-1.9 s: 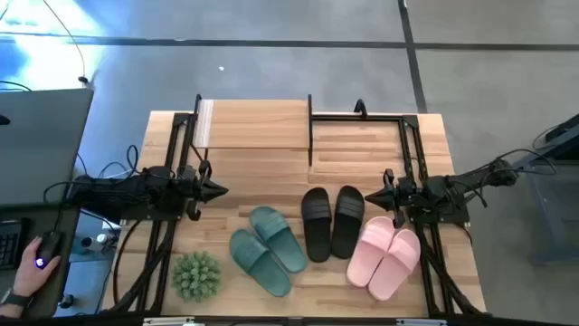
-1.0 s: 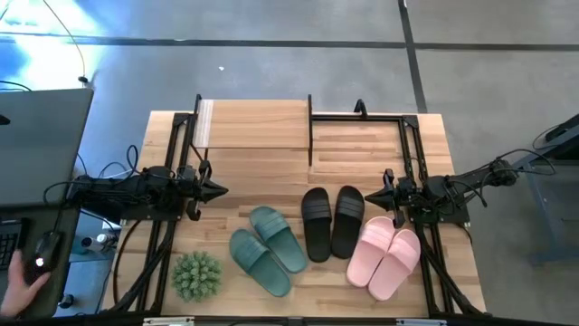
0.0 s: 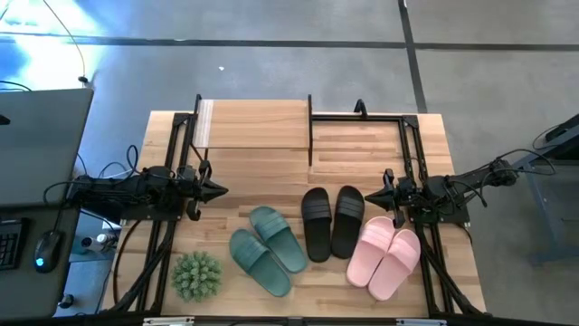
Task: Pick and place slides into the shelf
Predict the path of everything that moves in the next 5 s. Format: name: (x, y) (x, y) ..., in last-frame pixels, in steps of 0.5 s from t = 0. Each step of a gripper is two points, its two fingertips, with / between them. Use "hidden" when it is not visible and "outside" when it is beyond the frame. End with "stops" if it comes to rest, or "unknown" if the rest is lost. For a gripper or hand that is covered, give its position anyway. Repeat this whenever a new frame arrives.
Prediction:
robot's right gripper: (365, 198)/(365, 198) (365, 198)/(365, 198) (365, 198)/(365, 198) (365, 193)/(365, 193) (369, 185)/(369, 185) (411, 174)/(411, 174) (396, 187)/(396, 187) (353, 183)/(353, 183) (353, 205)/(353, 205) (344, 217)/(344, 217) (347, 221)/(347, 221)

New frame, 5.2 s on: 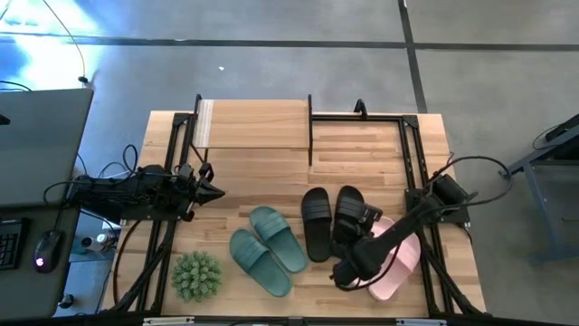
black slide sandal: (347, 222) (347, 222) (347, 222) (347, 222) (347, 221) (346, 221) (342, 223) (323, 216) (301, 149) (292, 123) (291, 120)
robot's right gripper: (355, 222)/(355, 222) (351, 226)/(355, 219) (356, 222)/(359, 215) (352, 219)/(355, 213) (349, 211)/(352, 205) (352, 209)/(354, 205) (356, 207)/(356, 207) (325, 197)/(325, 197) (298, 122)/(298, 122) (291, 100)/(291, 100) (290, 102)/(290, 102)

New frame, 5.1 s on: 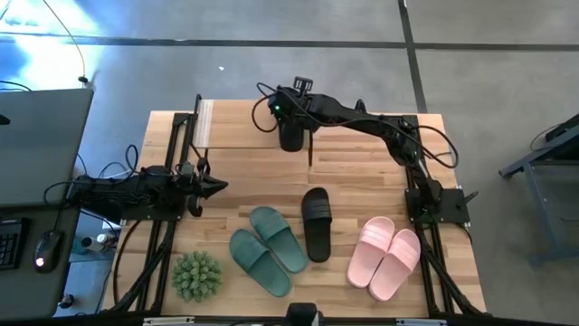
robot's right gripper: (291, 101)/(291, 101) (293, 105)/(293, 105) (295, 105)/(295, 105) (296, 106)/(296, 105) (294, 111)/(295, 105) (292, 115)/(293, 108) (294, 117)/(295, 110) (295, 137)/(297, 129) (306, 196)/(307, 187) (301, 240)/(301, 233) (311, 231)/(312, 225)

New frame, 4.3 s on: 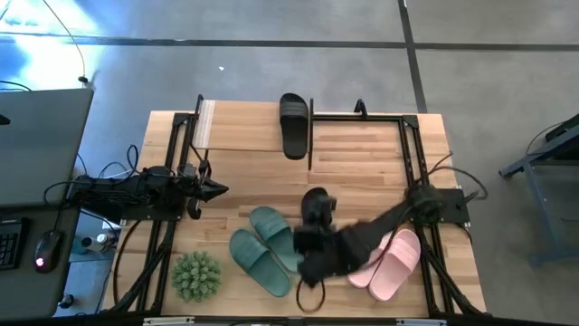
black slide sandal: (317, 224) (317, 224) (317, 224) (317, 224) (317, 224) (314, 220) (302, 202) (291, 185) (277, 156) (263, 120) (261, 118)
robot's right gripper: (303, 226)/(305, 217) (299, 239)/(299, 232) (323, 234)/(325, 227) (325, 223)/(327, 217) (318, 222)/(320, 216) (320, 213)/(323, 207) (321, 209)/(322, 209) (306, 187)/(306, 187) (274, 116)/(274, 116) (264, 93)/(264, 93) (265, 99)/(265, 99)

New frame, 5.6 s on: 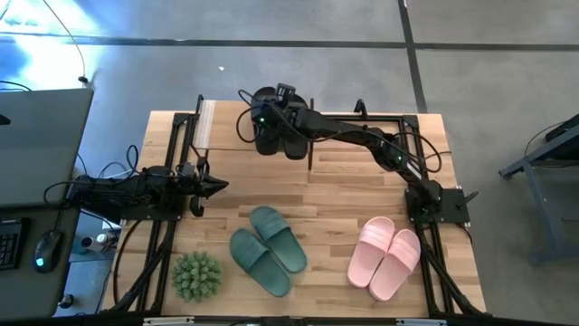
robot's left gripper: (228, 185)/(228, 185) (228, 185)/(228, 185) (228, 185)/(228, 185) (228, 186)/(228, 186) (228, 187)/(228, 187) (228, 187)/(228, 187) (228, 187)/(228, 187) (225, 197)/(225, 198) (209, 186)/(205, 193) (241, 194)/(240, 200) (244, 211)/(243, 215)
robot's right gripper: (271, 103)/(271, 103) (271, 106)/(271, 106) (270, 107)/(271, 105) (268, 110)/(270, 104) (268, 112)/(270, 103) (267, 114)/(270, 105) (268, 126)/(269, 117) (275, 149)/(276, 139) (296, 170)/(299, 161) (304, 169)/(308, 159) (325, 208)/(327, 197)

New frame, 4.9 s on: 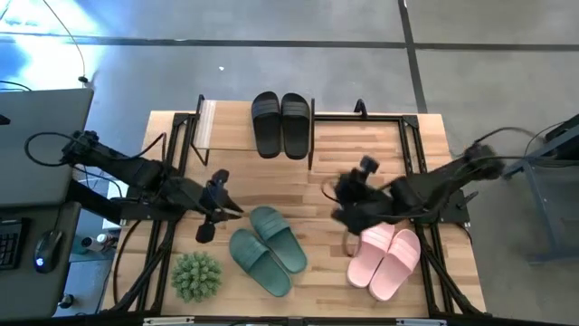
teal slide sandal: (259, 263) (259, 263) (259, 263) (259, 263) (259, 263) (259, 263) (252, 258) (248, 255) stops
robot's left gripper: (244, 212)/(243, 217) (248, 215)/(248, 219) (245, 221)/(246, 225) (246, 247)/(248, 251) (246, 260)/(247, 263) (255, 270)/(256, 274) (251, 260)/(253, 263) (246, 252)/(247, 253) (247, 253)/(247, 253) (241, 260)/(241, 260) (237, 257)/(239, 269)
robot's right gripper: (329, 186)/(334, 176) (341, 205)/(343, 194) (344, 202)/(345, 191) (345, 195)/(347, 184) (342, 182)/(345, 172) stops

